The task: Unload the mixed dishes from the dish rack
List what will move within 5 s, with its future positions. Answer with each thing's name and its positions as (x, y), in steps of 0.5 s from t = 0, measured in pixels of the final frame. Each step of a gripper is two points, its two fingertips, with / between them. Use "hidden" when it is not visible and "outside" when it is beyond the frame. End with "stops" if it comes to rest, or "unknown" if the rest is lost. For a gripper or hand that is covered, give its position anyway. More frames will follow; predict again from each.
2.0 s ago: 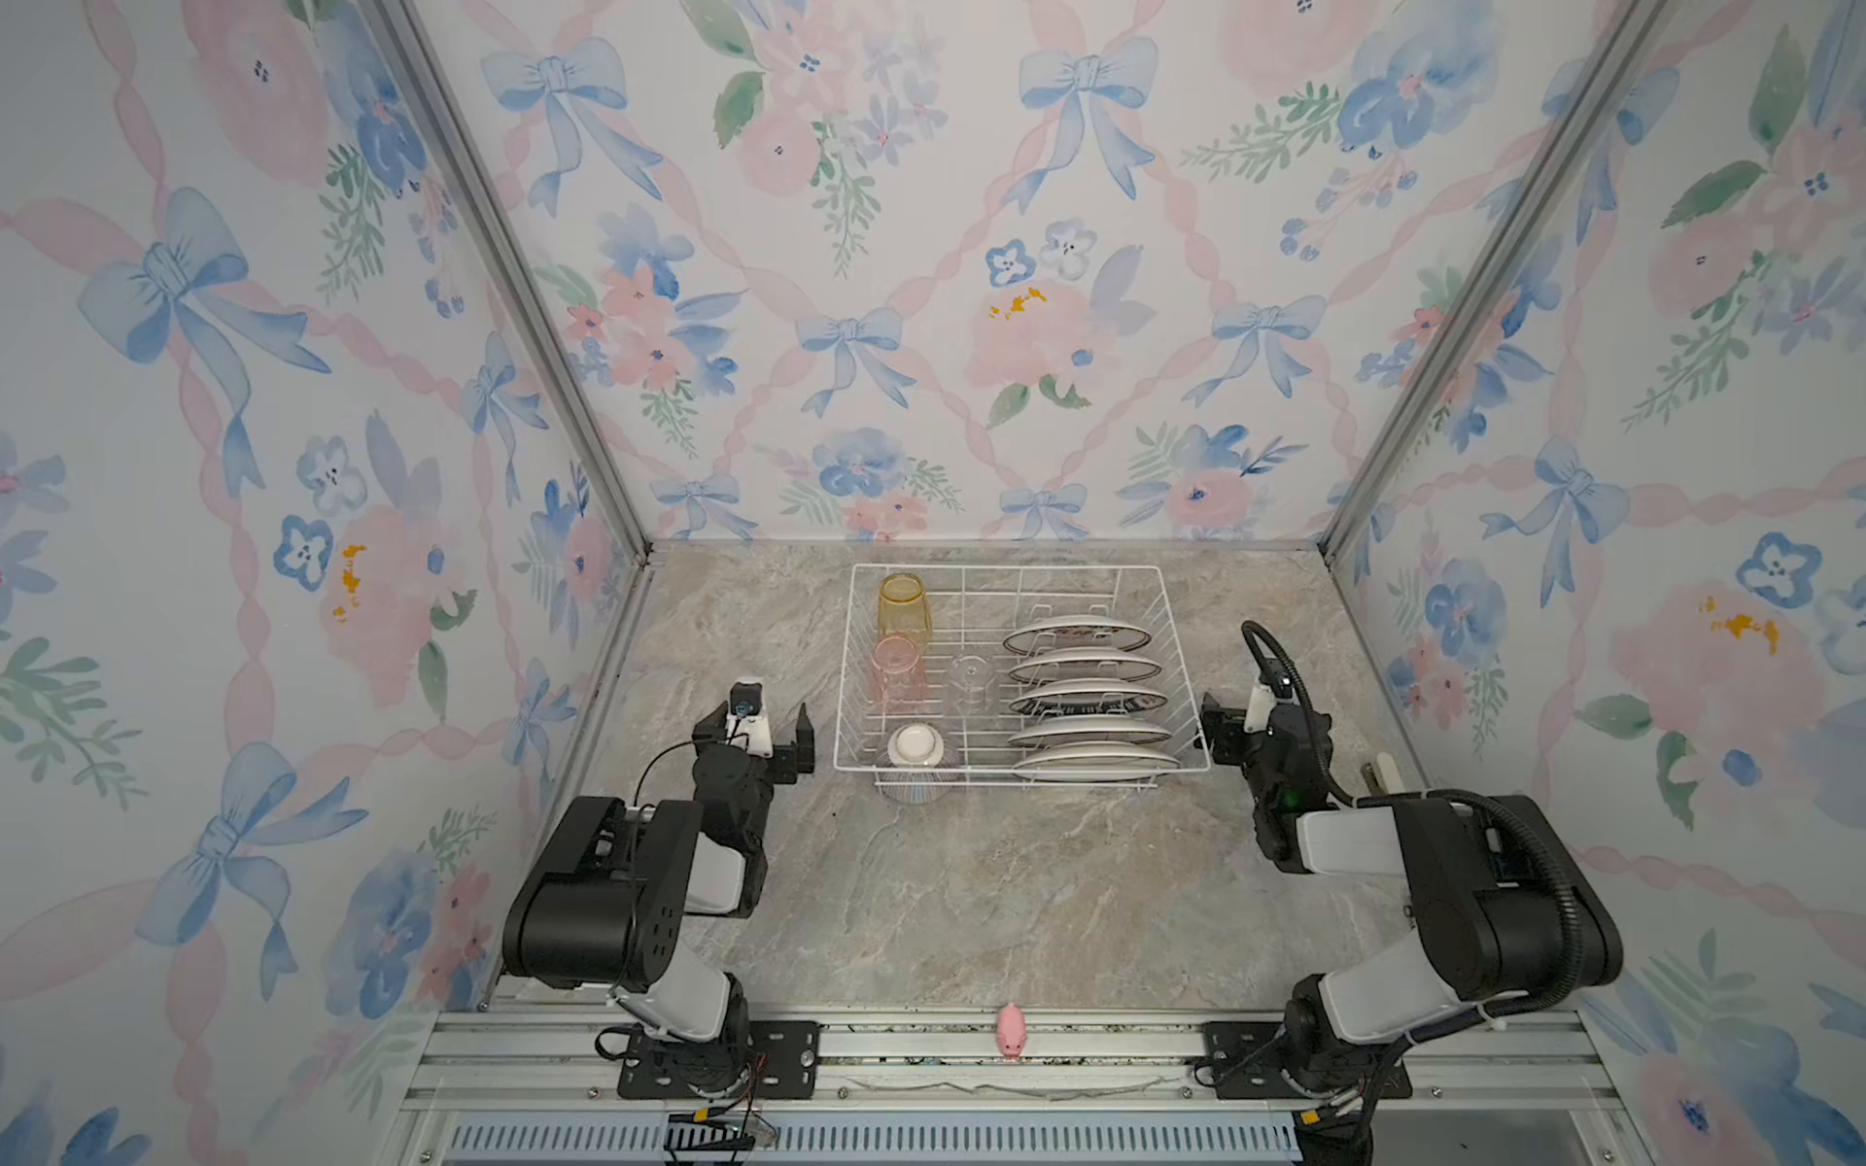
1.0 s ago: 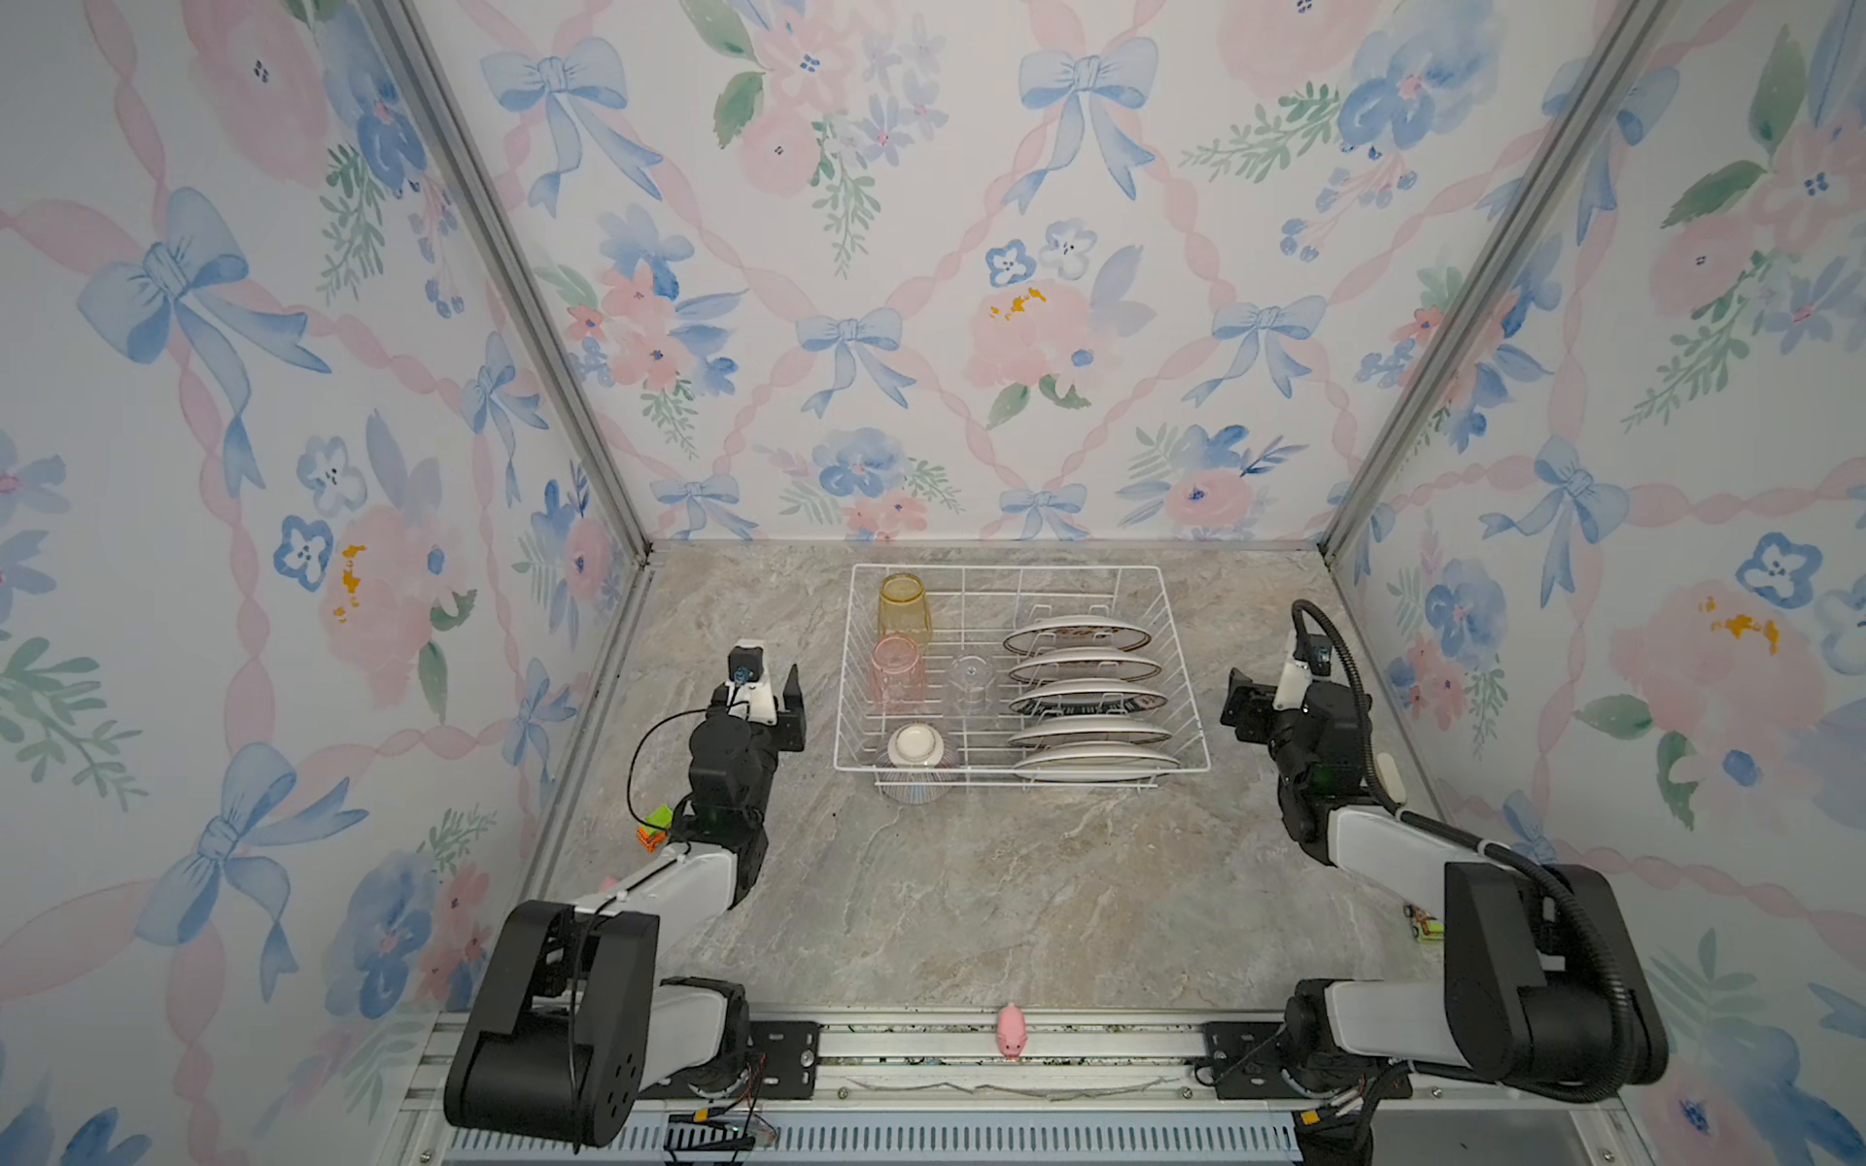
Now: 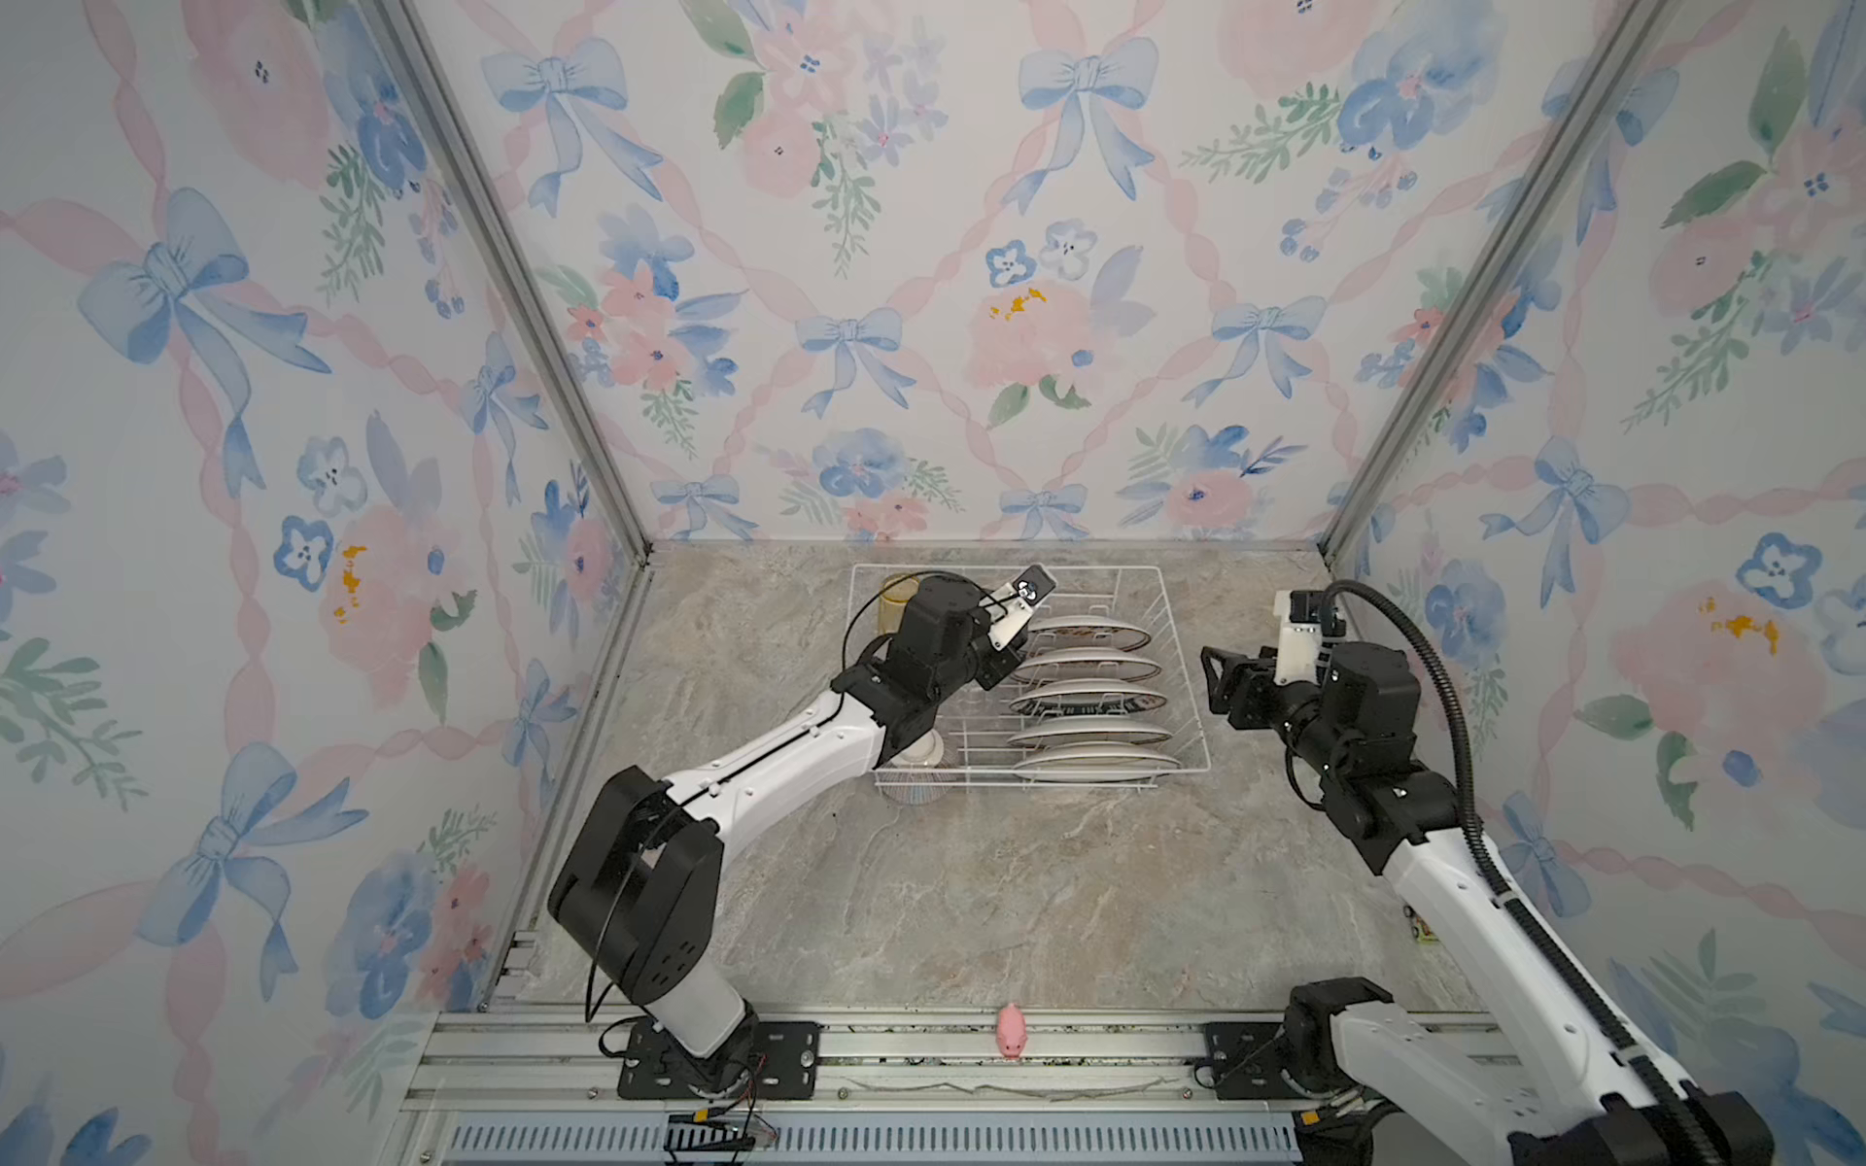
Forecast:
white plate with red characters: (1076, 638) (1076, 638) (1076, 638) (1080, 637) (1084, 631) (1084, 620) (1093, 586) (1117, 531) (1125, 560) (1150, 591) (1169, 591)
robot's left gripper: (1007, 598)/(1025, 618) (1041, 625)/(1051, 646) (1050, 624)/(1058, 642) (1055, 618)/(1059, 627) (1053, 607)/(1054, 610) (1050, 597)/(1050, 599) (1043, 560)/(1044, 563) (1047, 513)/(1049, 515) (1044, 545)/(1047, 546) (1070, 570)/(1072, 572) (1088, 570)/(1089, 571)
robot's right gripper: (1203, 652)/(1258, 651) (1205, 646)/(1260, 646) (1209, 644)/(1264, 644) (1212, 642)/(1267, 643) (1212, 642)/(1267, 643) (1212, 642)/(1267, 643) (1208, 639)/(1263, 640) (1239, 628)/(1276, 632) (1232, 615)/(1239, 609) (1220, 620)/(1225, 614) (1208, 622)/(1209, 621)

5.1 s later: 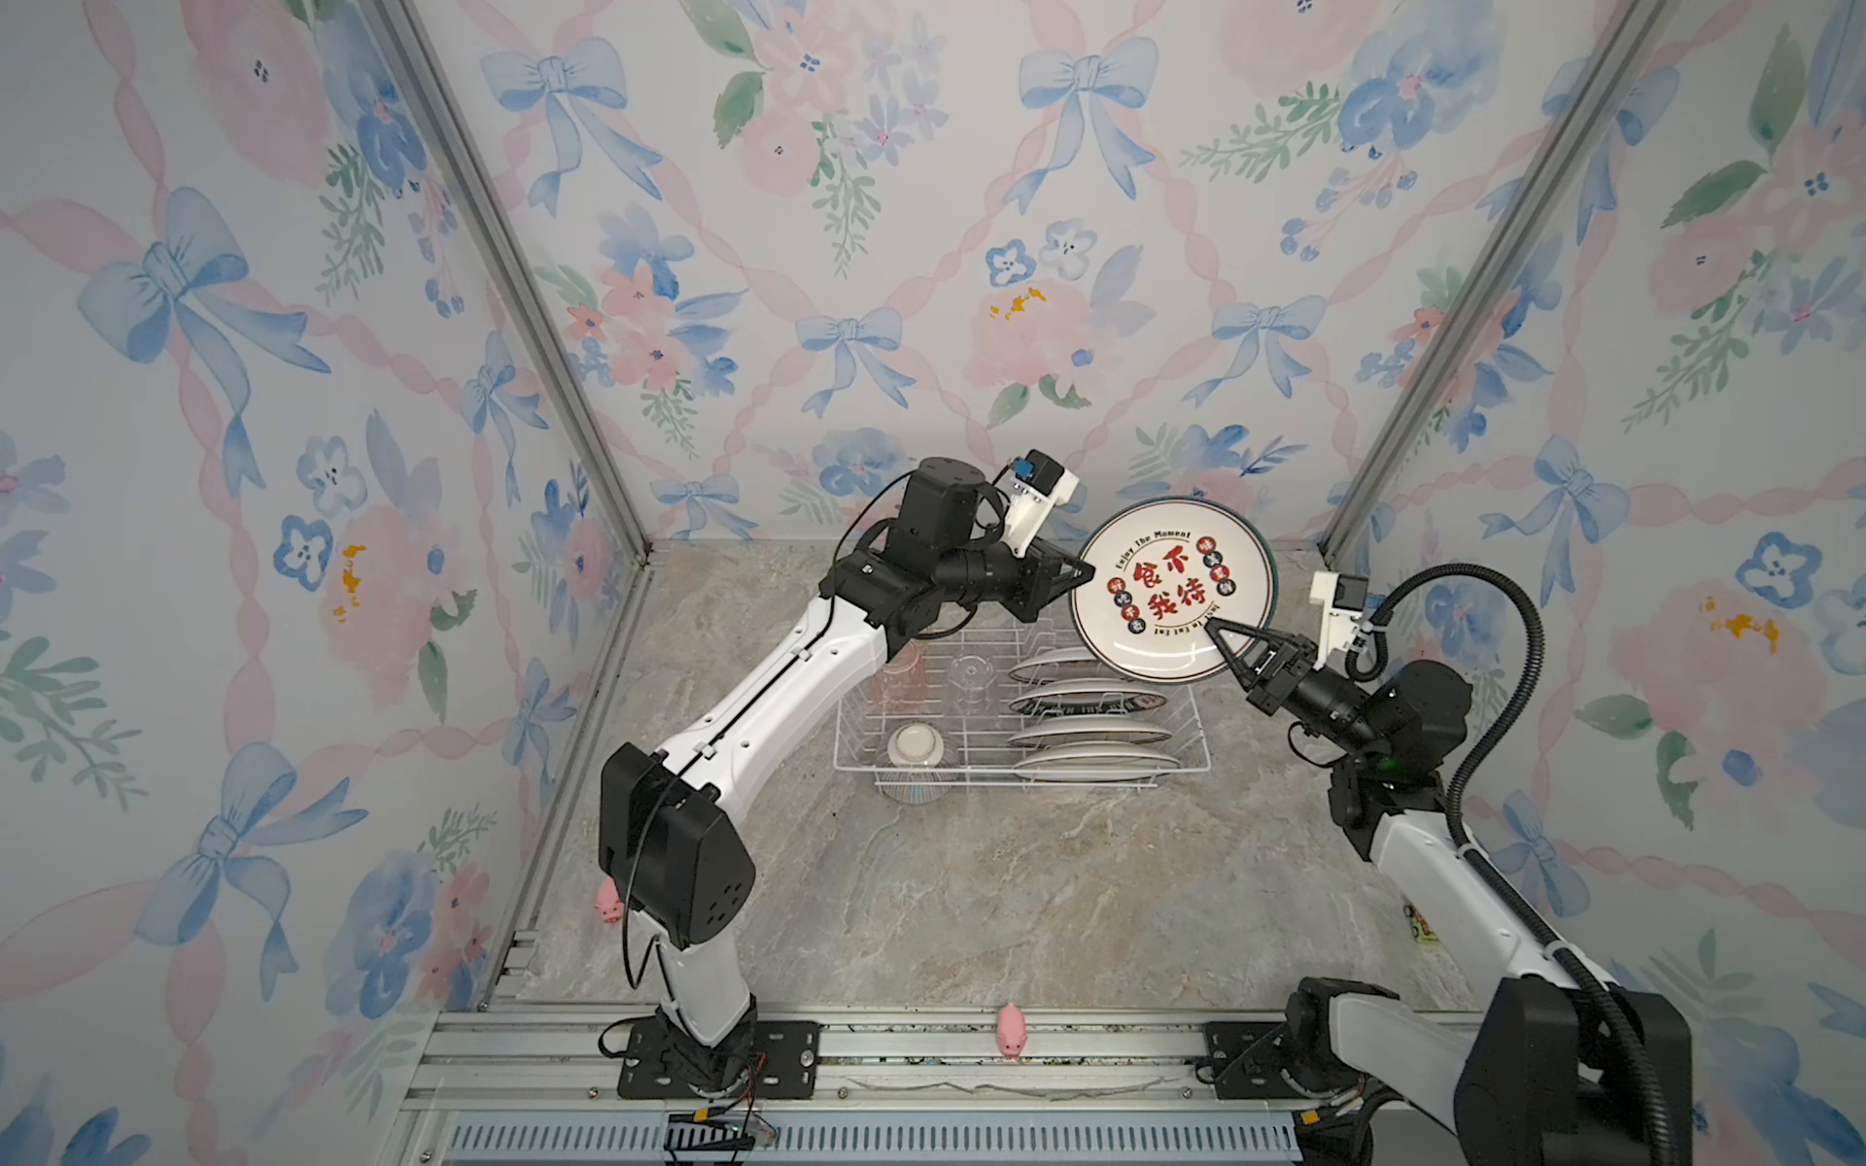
white plate with red characters: (1172, 589) (1208, 599) (1253, 611) (1285, 624) (1267, 637) (1250, 651) (1238, 660) stops
robot's left gripper: (1089, 571)/(1091, 572) (1063, 550)/(1117, 582) (1046, 631)/(1111, 681) (983, 612)/(1052, 653) (975, 605)/(1046, 645) (982, 611)/(1053, 655) (981, 618)/(1051, 663) (988, 610)/(1050, 654) (1011, 615)/(1055, 663) (1043, 611)/(1073, 664) (1048, 617)/(1073, 667)
robot's right gripper: (1208, 622)/(1209, 622) (1216, 614)/(1217, 614) (1321, 603)/(1323, 605) (1306, 662)/(1307, 664) (1265, 688)/(1266, 690) (1257, 682)/(1263, 699) (1257, 695)/(1266, 717) (1290, 693)/(1306, 713) (1292, 658)/(1316, 674) stops

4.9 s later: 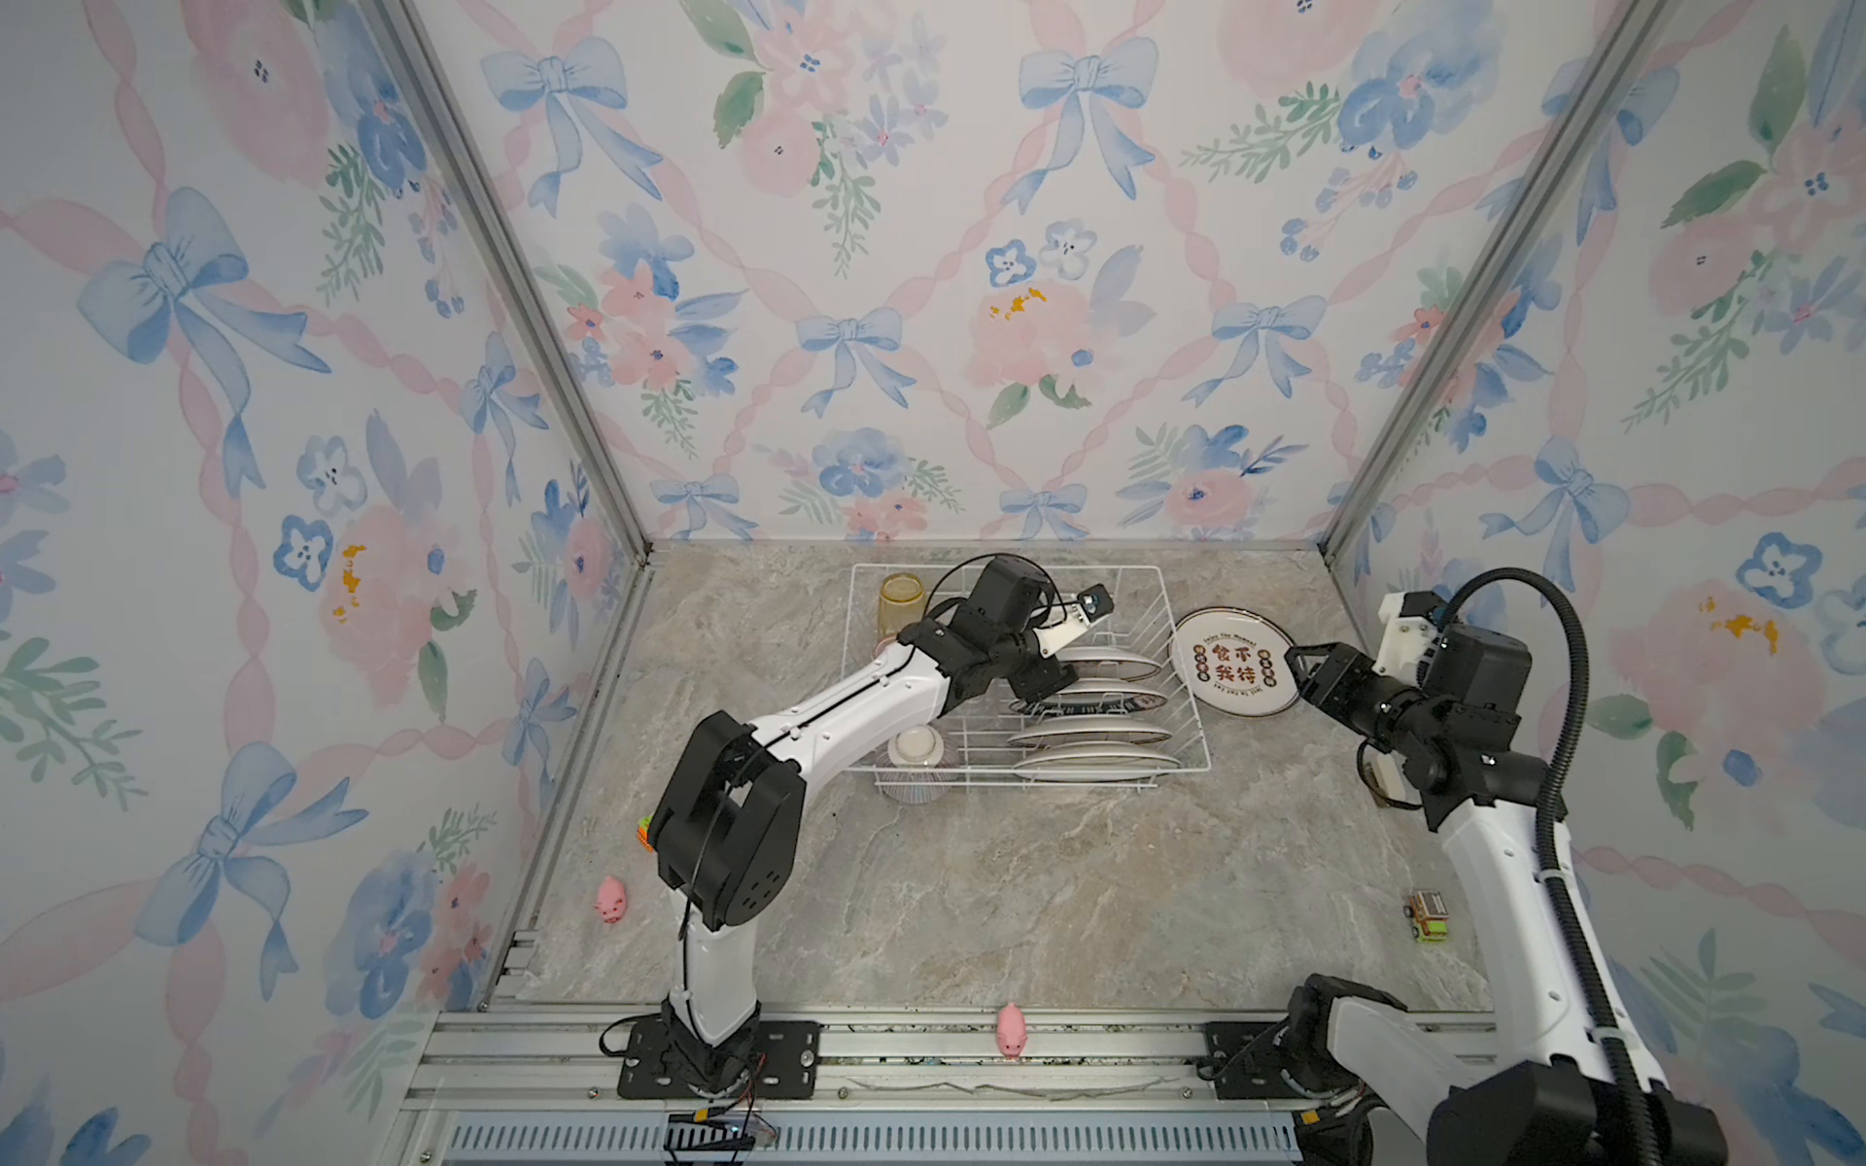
white plate with red characters: (1085, 668) (1085, 668) (1088, 668) (1092, 660) (1096, 654) (1102, 593) (1120, 556) (1145, 552) (1169, 574) (1185, 593) (1195, 602)
robot's left gripper: (1046, 617)/(1074, 669) (1051, 623)/(1069, 664) (1058, 626)/(1070, 656) (1060, 634)/(1062, 638) (1065, 626)/(1066, 630) (1054, 578)/(1057, 581) (1048, 528)/(1051, 530) (1085, 547)/(1088, 549) (1110, 570)/(1112, 571) (1128, 584)/(1130, 585) (1127, 568)/(1143, 578)
robot's right gripper: (1288, 652)/(1311, 668) (1288, 649)/(1311, 664) (1285, 647)/(1308, 662) (1285, 646)/(1308, 661) (1284, 647)/(1306, 662) (1278, 643)/(1299, 656) (1246, 637)/(1261, 644) (1215, 640)/(1228, 639) (1222, 617)/(1231, 616) stops

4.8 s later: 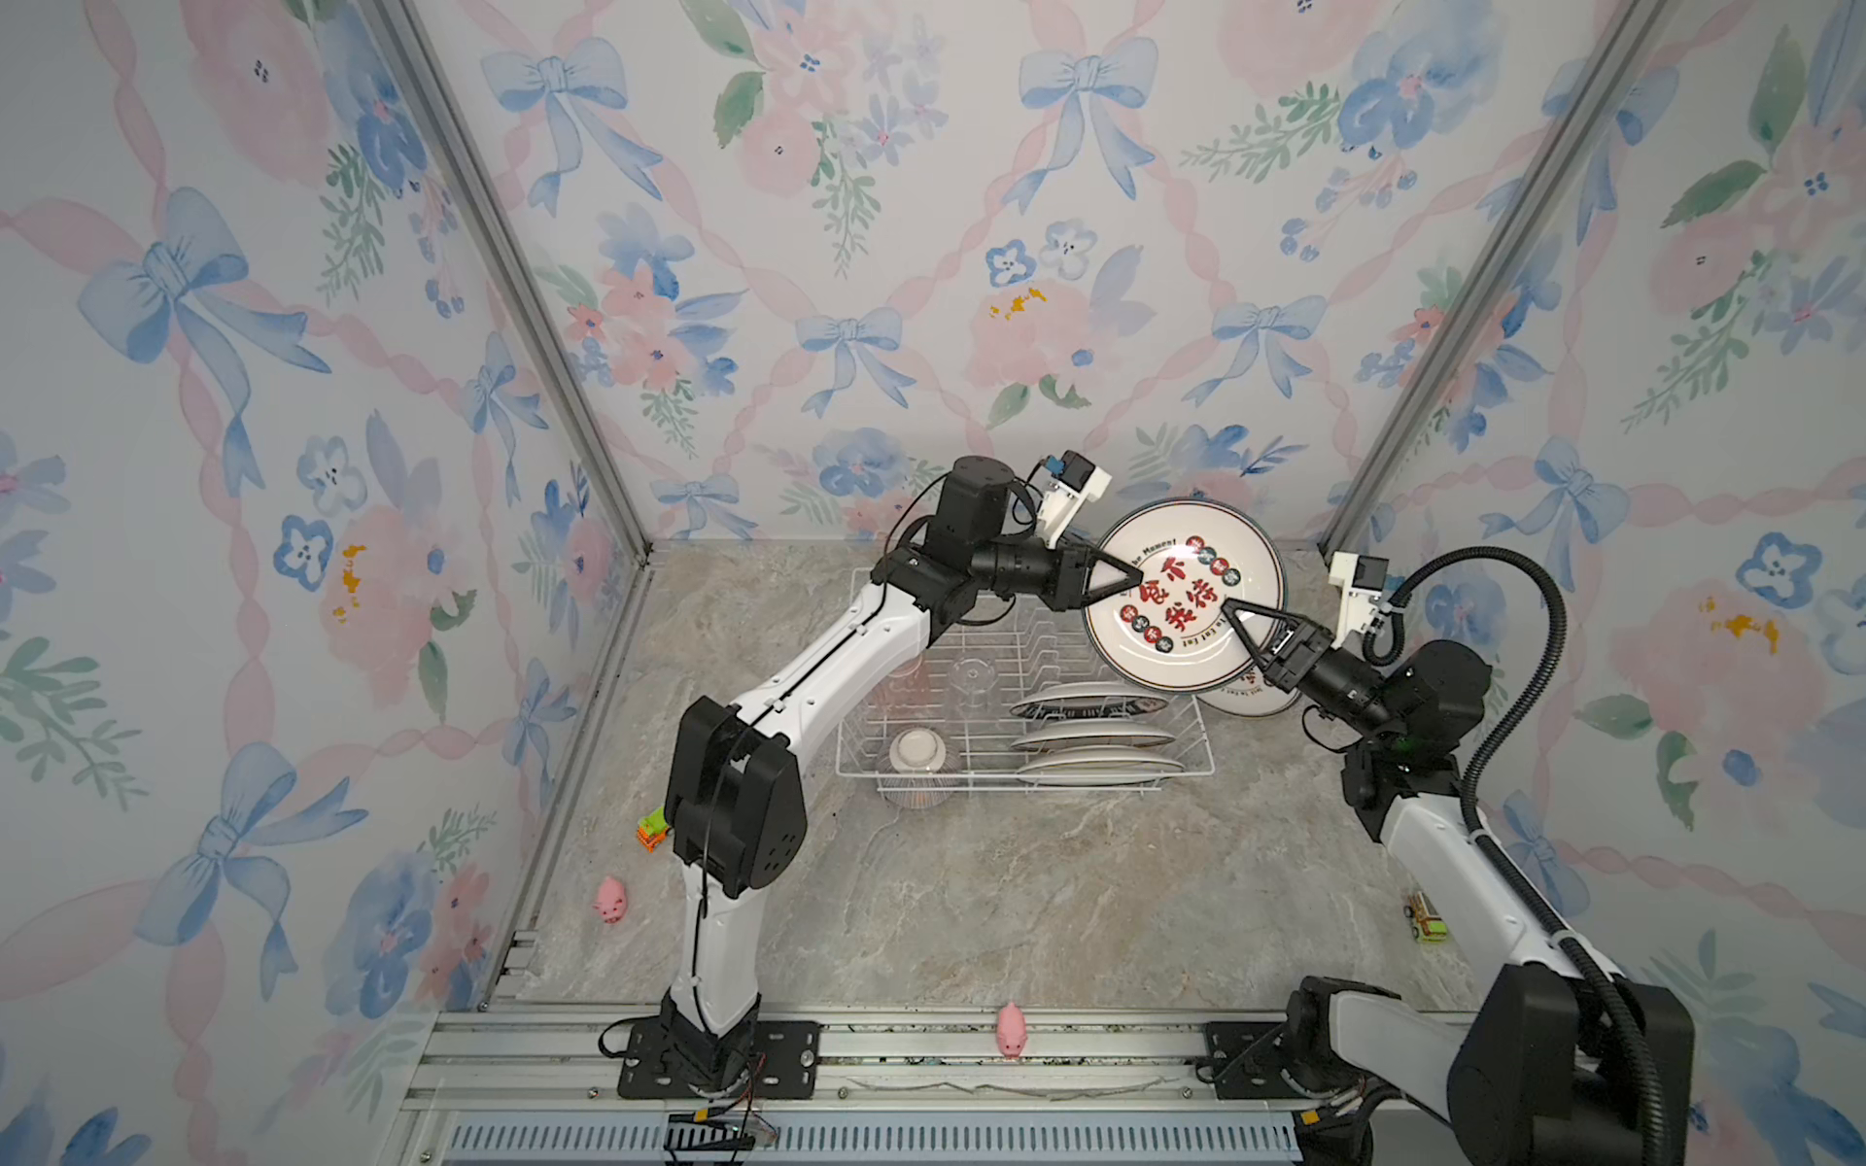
white plate with red characters: (1184, 595) (1213, 613) (1242, 632) (1271, 650) (1263, 653) (1254, 656) (1245, 659) stops
robot's left gripper: (1130, 571)/(1140, 577) (1110, 565)/(1148, 589) (1056, 612)/(1117, 659) (992, 622)/(1060, 665) (985, 620)/(1053, 661) (984, 621)/(1051, 663) (985, 621)/(1052, 663) (983, 625)/(1050, 667) (989, 633)/(1054, 677) (1013, 664)/(1067, 721) (1035, 657)/(1074, 708)
robot's right gripper: (1226, 603)/(1227, 603) (1241, 607)/(1243, 608) (1337, 625)/(1339, 628) (1306, 667)/(1308, 670) (1278, 665)/(1279, 668) (1271, 663)/(1275, 672) (1264, 669)/(1279, 691) (1266, 685)/(1289, 706) (1265, 692)/(1289, 715) (1289, 671)/(1318, 691) (1291, 665)/(1322, 684)

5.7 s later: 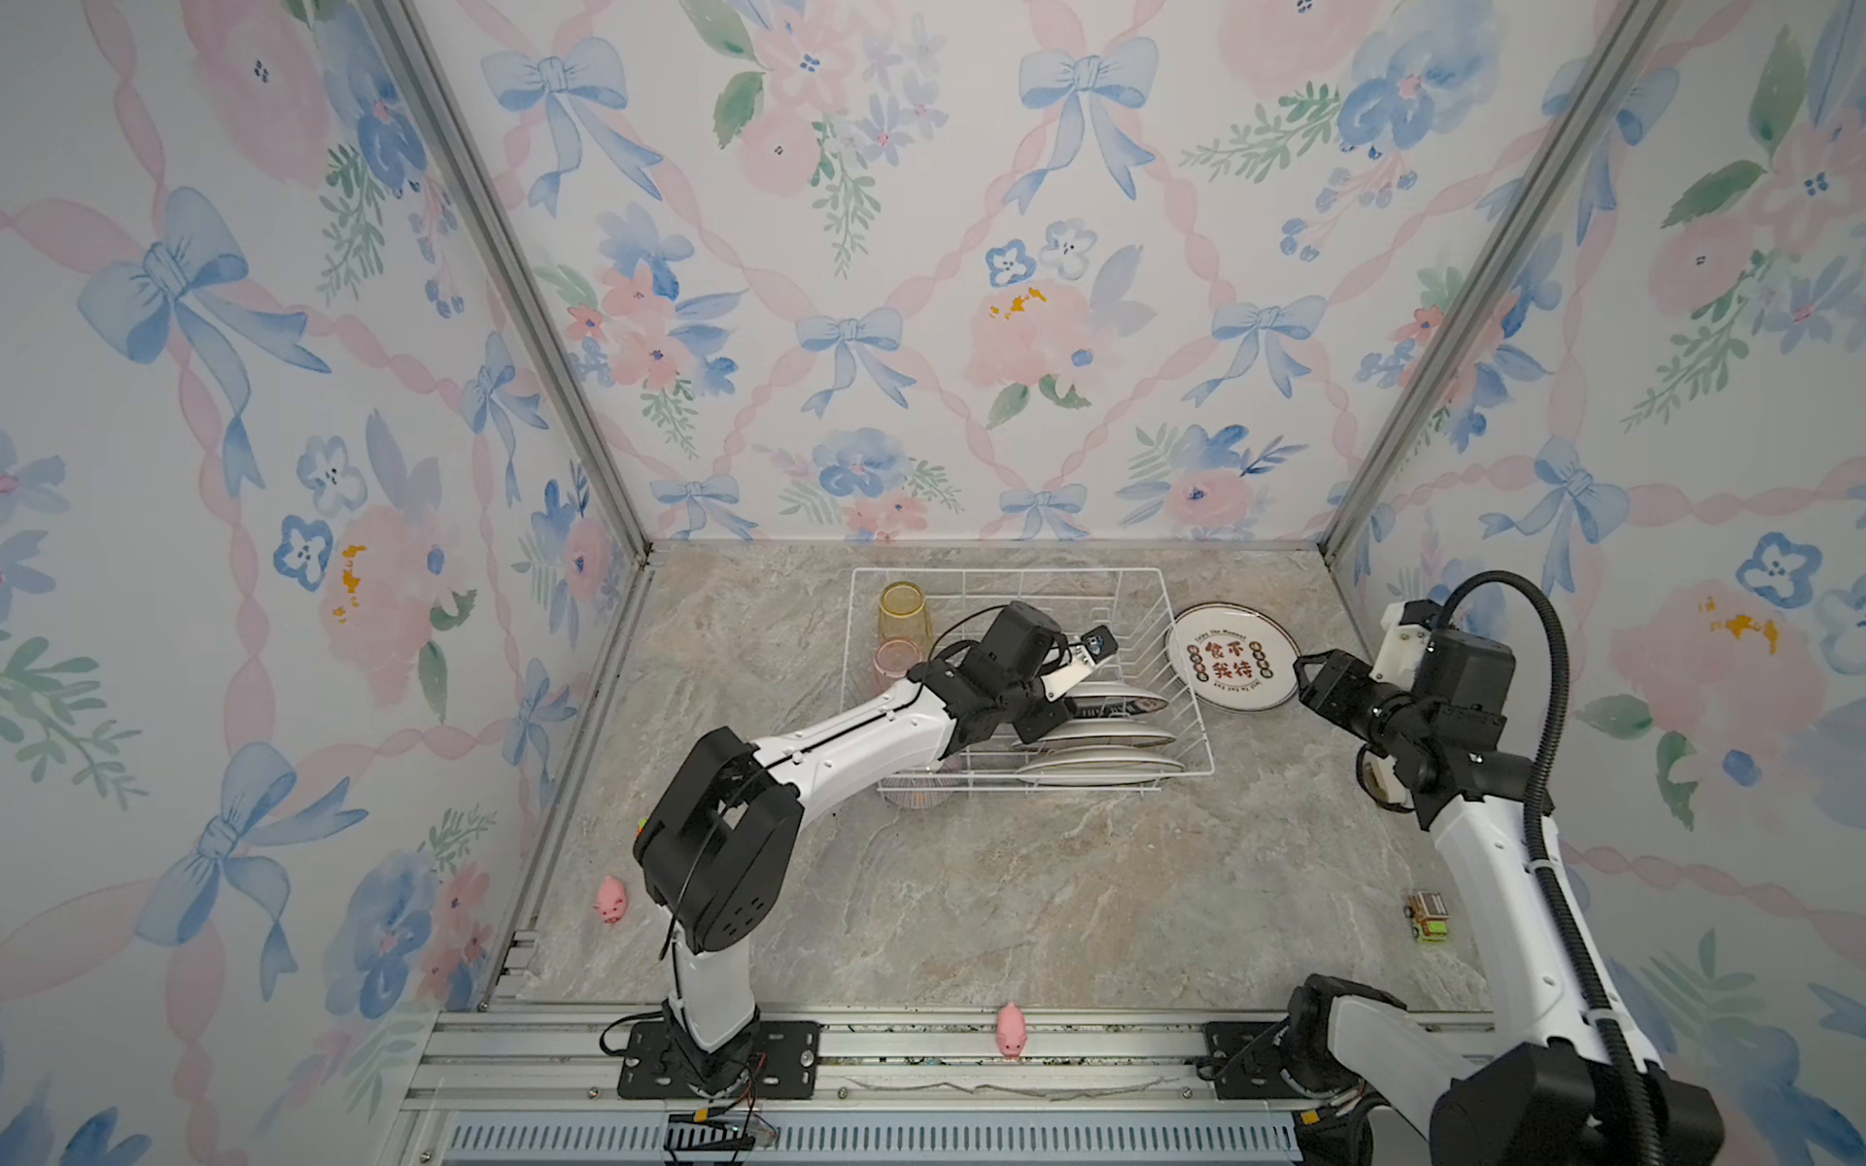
white plate with green rim: (1090, 705) (1099, 697) (1101, 689) (1099, 682) (1120, 592) (1149, 580) (1169, 586) (1178, 589) (1181, 589) (1213, 594) (1265, 612)
robot's left gripper: (1052, 670)/(1072, 706) (1060, 678)/(1069, 698) (1059, 676)/(1062, 681) (1057, 659)/(1059, 663) (1064, 583)/(1067, 587) (1090, 580)/(1093, 582) (1107, 583)/(1109, 585) (1120, 589)/(1123, 591) (1116, 570)/(1143, 591) (1073, 574)/(1121, 611) (1028, 596)/(1087, 644)
robot's right gripper: (1297, 662)/(1329, 680) (1298, 661)/(1330, 679) (1298, 661)/(1330, 679) (1292, 658)/(1323, 675) (1258, 643)/(1282, 654) (1224, 638)/(1238, 636) (1218, 619)/(1228, 616) (1214, 593)/(1215, 592) (1217, 592)/(1217, 592) (1250, 589)/(1252, 590) (1311, 628)/(1313, 631)

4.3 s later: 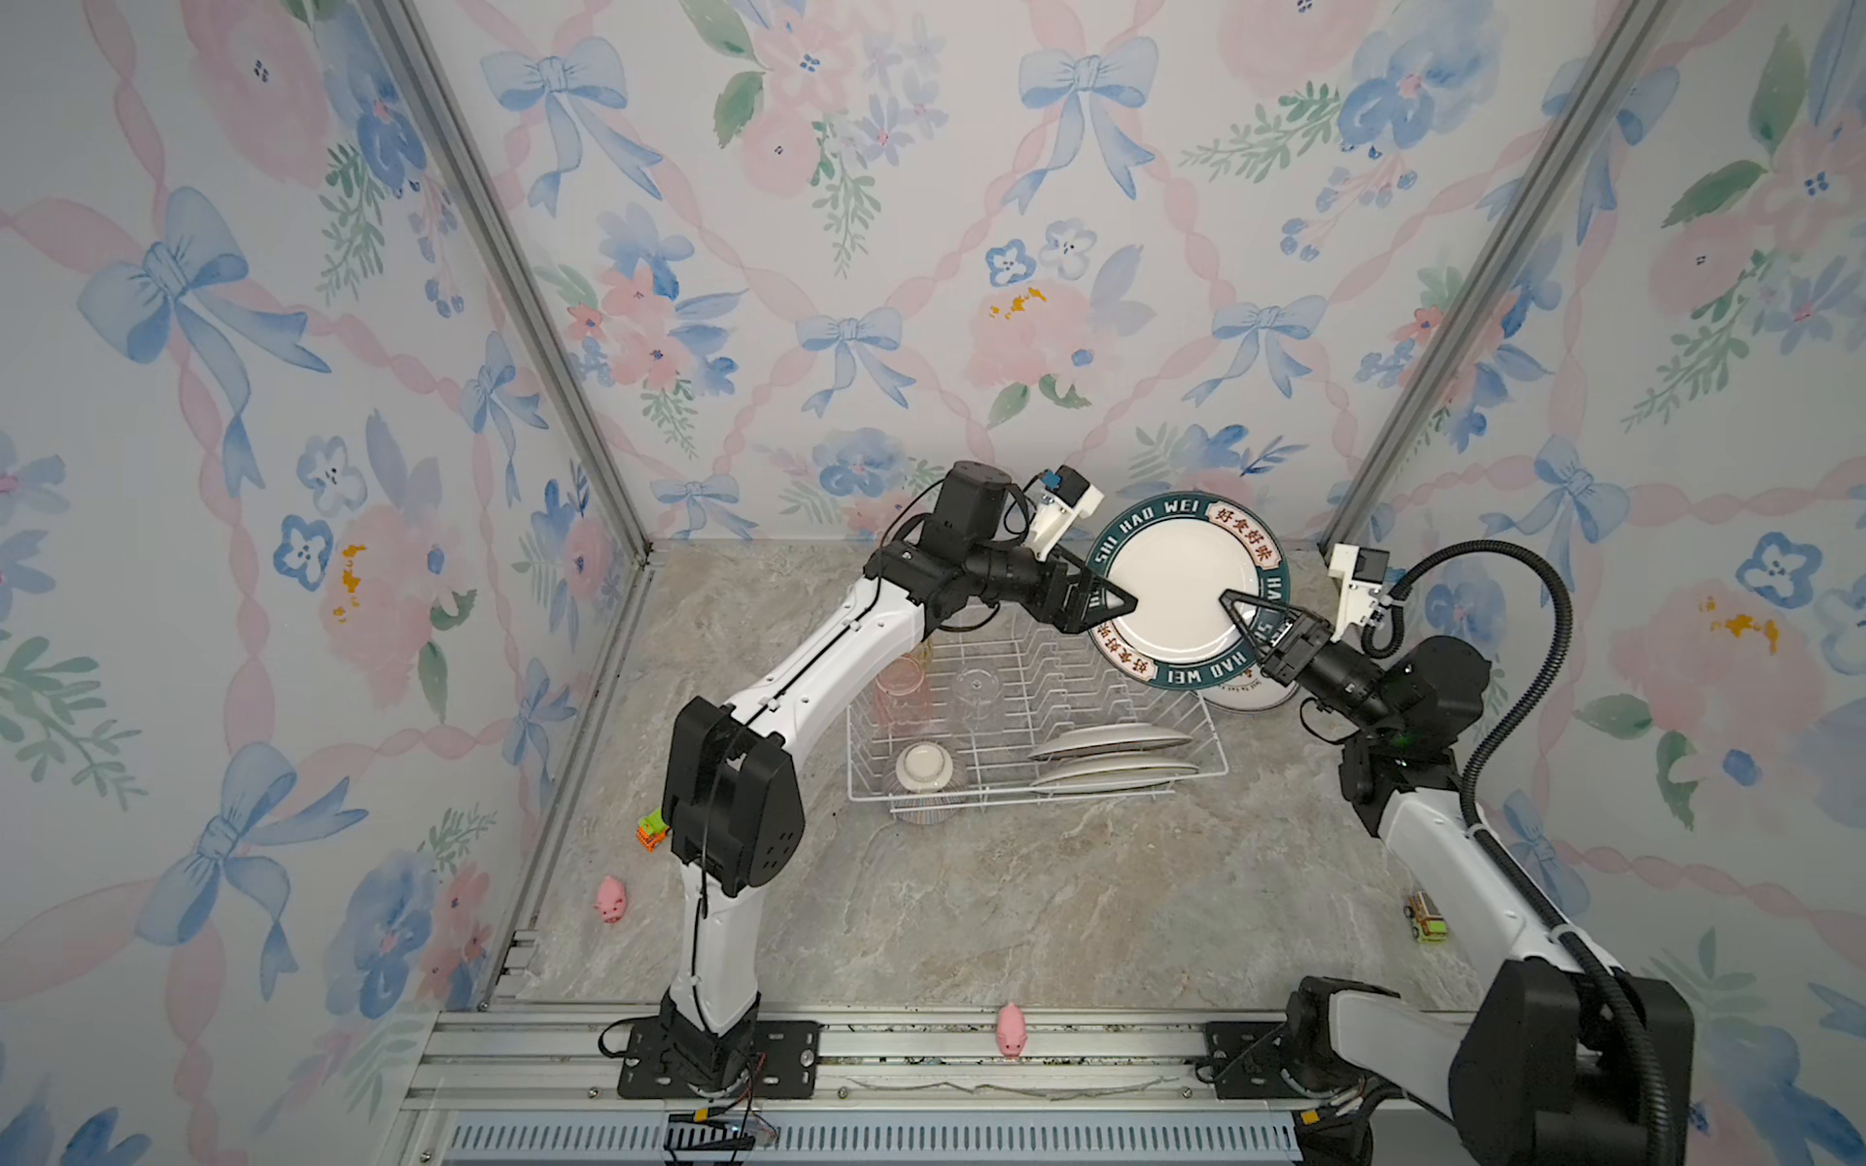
white plate with green rim: (1187, 589) (1252, 601) (1263, 638) (1251, 647) (1245, 650) stops
robot's left gripper: (1094, 575)/(1134, 603) (1050, 590)/(1107, 639) (1015, 601)/(1075, 648) (1009, 597)/(1070, 643) (1010, 597)/(1070, 642) (1008, 598)/(1068, 643) (1007, 606)/(1066, 651) (1007, 611)/(1065, 657) (1046, 669)/(1091, 735) (1051, 684)/(1081, 736) (1062, 693)/(1087, 743)
robot's right gripper: (1225, 594)/(1226, 594) (1295, 600)/(1297, 603) (1303, 650)/(1305, 654) (1279, 665)/(1280, 668) (1266, 661)/(1267, 665) (1260, 659)/(1272, 681) (1265, 678)/(1288, 702) (1253, 682)/(1277, 706) (1293, 685)/(1319, 709) (1311, 662)/(1340, 683) (1309, 665)/(1339, 686)

